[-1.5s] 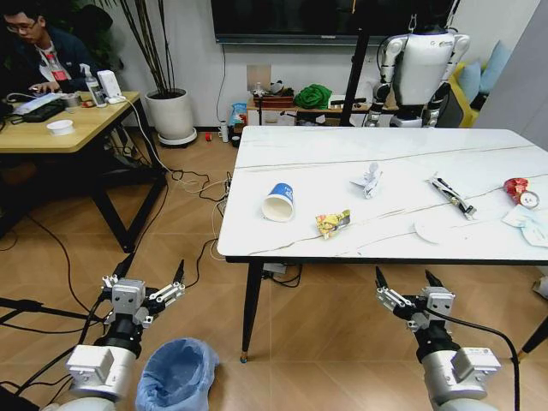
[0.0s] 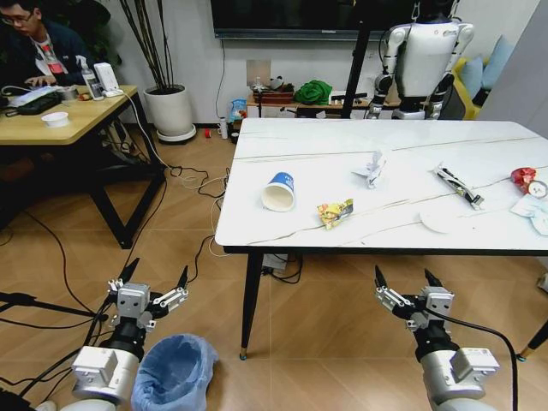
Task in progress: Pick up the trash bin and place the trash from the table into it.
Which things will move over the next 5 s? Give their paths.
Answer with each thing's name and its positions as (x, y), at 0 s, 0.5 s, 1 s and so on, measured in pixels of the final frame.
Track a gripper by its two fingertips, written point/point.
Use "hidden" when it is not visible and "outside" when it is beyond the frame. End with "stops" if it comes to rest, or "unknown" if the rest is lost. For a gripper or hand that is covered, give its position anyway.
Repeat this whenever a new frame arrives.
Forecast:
trash bin with blue liner: (174, 378) (173, 376) (172, 374) (171, 372) (171, 370) (169, 367) (168, 365) (166, 362) (165, 360) (163, 359) (161, 357)
yellow snack wrapper: (335, 213) (336, 206) (338, 199) (340, 192) (342, 184) (344, 175) (346, 166) (349, 156) (351, 147) (353, 137) (356, 128)
blue and white paper cup: (278, 193) (279, 186) (279, 179) (279, 172) (279, 164) (279, 156) (280, 147) (280, 138) (280, 128) (281, 119) (282, 110)

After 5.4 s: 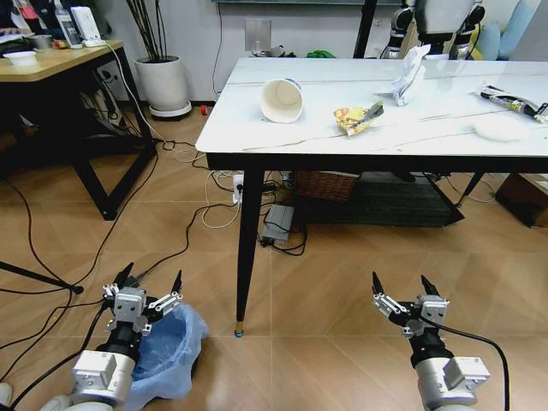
trash bin with blue liner: (159, 354) (159, 354) (157, 354) (157, 354) (157, 354) (156, 354) (154, 353) (157, 353) (162, 346) (176, 328) (198, 335)
robot's left gripper: (135, 267)/(179, 273) (113, 283)/(156, 286) (75, 333)/(118, 329) (92, 351)/(130, 344) (93, 353)/(131, 344) (101, 353)/(126, 346) (108, 354)/(113, 353) (114, 352)/(114, 352) (117, 348)/(117, 348) (130, 321)/(130, 321) (166, 320)/(167, 320)
robot's right gripper: (418, 276)/(377, 274) (422, 279)/(382, 277) (421, 289)/(383, 286) (421, 290)/(383, 288) (422, 292)/(383, 289) (423, 291)/(384, 288) (423, 290)/(384, 288) (425, 289)/(386, 286) (428, 287)/(388, 283) stops

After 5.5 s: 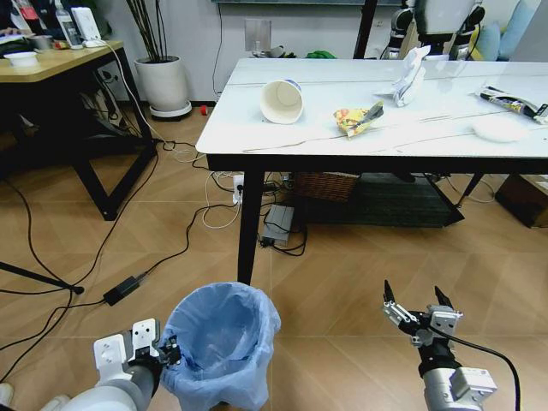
trash bin with blue liner: (220, 348) (221, 349) (223, 352) (226, 348) (226, 349) (232, 354) (237, 356) (236, 354) (232, 353) stops
yellow snack wrapper: (358, 119) (356, 127) (354, 138) (350, 148) (348, 159) (346, 168) (344, 176) (343, 184) (341, 192) (339, 199) (338, 206)
blue and white paper cup: (282, 101) (282, 109) (281, 120) (281, 130) (281, 140) (280, 148) (280, 156) (280, 164) (280, 172) (280, 179) (279, 186)
robot's left gripper: (175, 338)/(175, 338) (175, 339)/(176, 339) (179, 342)/(179, 342) (183, 340)/(183, 340) (182, 340)/(182, 340) (183, 344)/(183, 344) (194, 342)/(195, 342) (189, 337)/(190, 337) stops

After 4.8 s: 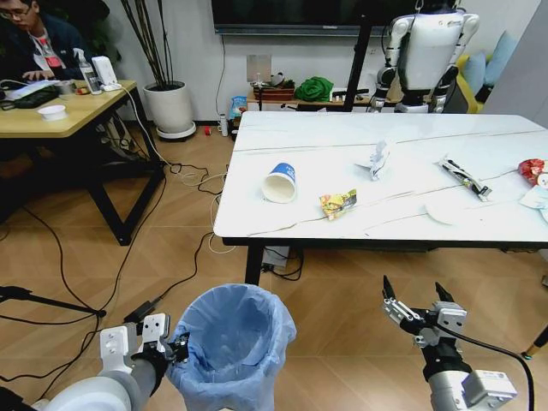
yellow snack wrapper: (338, 204) (337, 210) (335, 216) (333, 222) (331, 229) (330, 234) (329, 239) stops
blue and white paper cup: (279, 183) (279, 190) (279, 196) (279, 202) (278, 208) (278, 214) (278, 218) stops
robot's left gripper: (187, 335)/(187, 335) (188, 336)/(188, 336) (187, 336)/(187, 336) (187, 337)/(187, 337) (187, 337)/(188, 337) (188, 337)/(188, 337) (190, 340)/(190, 340) (190, 338)/(190, 338) (206, 325)/(206, 325) (194, 333)/(194, 333) (194, 334)/(194, 334)
robot's right gripper: (432, 283)/(388, 278) (431, 282)/(387, 277) (431, 281)/(387, 277) (431, 281)/(387, 277) (431, 281)/(387, 277) (431, 281)/(387, 277) (432, 277)/(388, 272) (426, 264)/(385, 259) (419, 254)/(381, 248) (396, 234)/(362, 229) (358, 229)/(329, 221)

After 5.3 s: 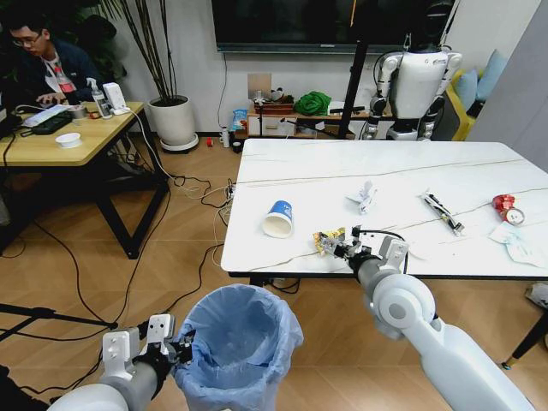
trash bin with blue liner: (238, 351) (239, 349) (239, 345) (240, 342) (243, 340) (248, 341) (253, 341) stops
yellow snack wrapper: (329, 241) (329, 241) (328, 240) (315, 240) (292, 254) (283, 291) (273, 327) (267, 349) stops
robot's left gripper: (193, 333)/(193, 333) (194, 330)/(194, 330) (195, 327)/(195, 327) (194, 325)/(194, 325) (196, 319)/(196, 319) (208, 317)/(208, 317) (209, 318)/(209, 318) (212, 324)/(212, 324) (211, 321)/(211, 321) stops
robot's right gripper: (351, 241)/(322, 233) (345, 240)/(328, 235) (337, 236)/(334, 236) (333, 225)/(333, 225) (288, 252)/(288, 252) (266, 300)/(266, 300) (285, 287)/(267, 292) (309, 196)/(275, 203) (300, 213)/(270, 220) (303, 220)/(279, 224) (291, 221)/(282, 222)

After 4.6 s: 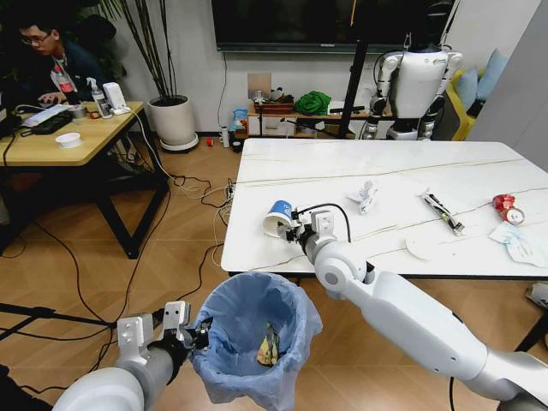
trash bin with blue liner: (256, 339) (256, 339) (255, 338) (253, 337) (252, 339) (249, 342) (252, 346) (253, 349) stops
yellow snack wrapper: (268, 346) (268, 346) (267, 345) (265, 344) (265, 348) (264, 356) (265, 360) (265, 362) (264, 362) stops
blue and white paper cup: (278, 220) (274, 221) (270, 211) (231, 202) (244, 279) (259, 329) (257, 332) (255, 334) (253, 334) stops
robot's left gripper: (211, 320)/(211, 320) (210, 320)/(210, 320) (210, 320)/(210, 320) (208, 319)/(208, 319) (207, 319)/(207, 319) (207, 324)/(208, 324) (211, 327)/(212, 327) (209, 330)/(209, 330) (207, 331)/(207, 331) stops
robot's right gripper: (302, 220)/(280, 223) (288, 222)/(283, 222) (284, 215)/(284, 215) (249, 213)/(249, 213) (271, 293)/(270, 294) (285, 299)/(276, 304) (352, 234)/(320, 240) (400, 218)/(360, 220) (403, 220)/(362, 221) (402, 221)/(361, 222) (396, 228)/(358, 228)

